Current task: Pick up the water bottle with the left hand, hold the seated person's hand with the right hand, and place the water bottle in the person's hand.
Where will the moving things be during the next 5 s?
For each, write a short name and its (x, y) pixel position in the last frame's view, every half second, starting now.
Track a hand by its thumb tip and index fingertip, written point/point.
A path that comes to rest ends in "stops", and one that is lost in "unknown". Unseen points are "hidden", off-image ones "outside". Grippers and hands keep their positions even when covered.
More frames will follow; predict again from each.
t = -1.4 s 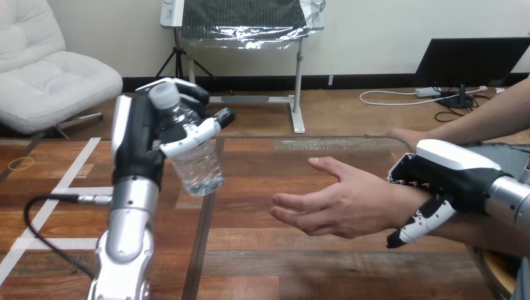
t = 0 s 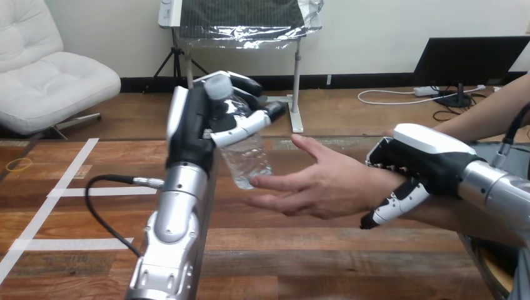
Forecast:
clear water bottle with white cap: (237, 133) (256, 144) (267, 152) (270, 154) (271, 155) (271, 155) (272, 154) (272, 152) stops
left robot hand: (284, 106)/(261, 89) (303, 122)/(282, 105) (313, 131)/(291, 113) (317, 133)/(295, 116) (319, 134)/(297, 118) (319, 134)/(297, 118) (321, 132)/(299, 116) (322, 130)/(300, 114) (322, 129)/(300, 113) (319, 126)/(298, 111) (318, 124)/(297, 107)
right robot hand: (363, 224)/(369, 163) (352, 215)/(360, 156) (346, 214)/(355, 154) (344, 215)/(353, 155) (342, 215)/(350, 158) (336, 214)/(343, 160) (331, 215)/(336, 162) (329, 217)/(334, 163) (326, 214)/(331, 163) (322, 201)/(326, 159) (322, 180)/(321, 151)
human hand on the left: (292, 138)/(251, 181) (283, 145)/(241, 174) (280, 152)/(243, 176) (281, 155)/(250, 175) (282, 157)/(251, 176) (282, 157)/(251, 176) (283, 156)/(252, 174) (283, 154)/(253, 173) (283, 154)/(252, 173) stops

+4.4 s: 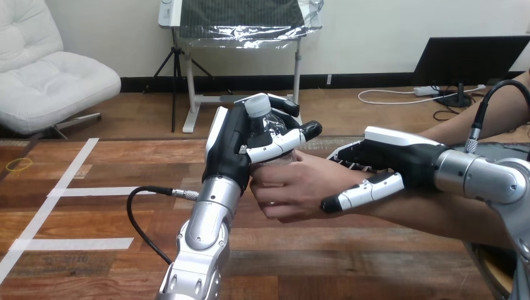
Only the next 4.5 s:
clear water bottle with white cap: (272, 150) (270, 148) (272, 148) (274, 149) (276, 149) (278, 150) (280, 150) (281, 151) (284, 152) (287, 153)
left robot hand: (320, 127)/(298, 111) (317, 124)/(296, 109) (319, 123)/(298, 102) (319, 114)/(298, 89) (307, 96)/(285, 71) (285, 85)/(273, 65) (259, 82)/(262, 64) (232, 81)/(249, 51) (193, 87)/(227, 43) (168, 98)/(209, 47)
right robot hand: (322, 206)/(328, 161) (320, 183)/(320, 154) (329, 167)/(322, 138) (336, 149)/(325, 116) (346, 127)/(332, 91) (356, 113)/(339, 72) (367, 109)/(344, 58) (384, 117)/(341, 52) (391, 136)/(330, 58) (386, 152)/(319, 70)
human hand on the left: (282, 152)/(251, 171) (281, 150)/(250, 169) (283, 151)/(251, 168) (284, 152)/(253, 168) (287, 152)/(255, 167) (290, 152)/(256, 168) (292, 152)/(258, 169) (294, 152)/(259, 171) (296, 152)/(262, 172) (299, 152)/(264, 173)

